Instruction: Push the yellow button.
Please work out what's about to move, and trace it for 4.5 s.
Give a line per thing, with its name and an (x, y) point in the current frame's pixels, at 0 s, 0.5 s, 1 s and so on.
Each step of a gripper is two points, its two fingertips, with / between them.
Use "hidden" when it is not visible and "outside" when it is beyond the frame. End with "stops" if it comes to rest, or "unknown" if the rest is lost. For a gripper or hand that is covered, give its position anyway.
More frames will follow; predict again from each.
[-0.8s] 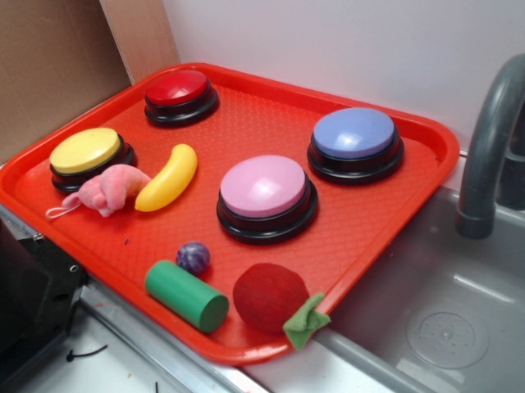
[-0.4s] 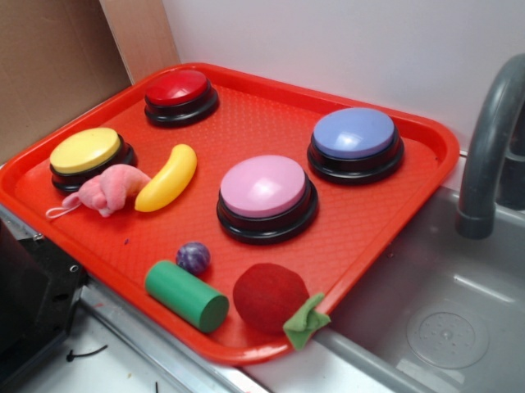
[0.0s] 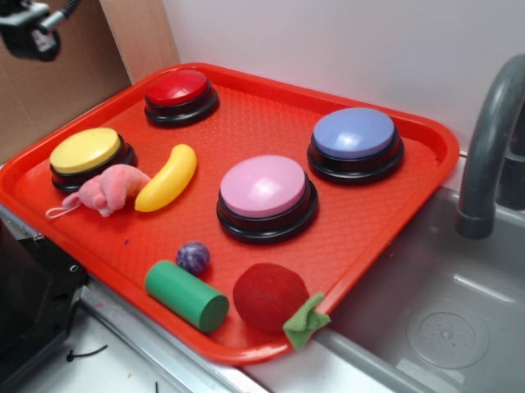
robot's right gripper: outside/(48, 59) (42, 104)/(93, 115) (72, 133)/(119, 144) (73, 140)/(119, 151) (77, 142)/(123, 154) (74, 143)/(120, 156) (67, 130)/(114, 144) (60, 117)/(108, 131) (58, 105)/(107, 120) (54, 95)/(103, 109)

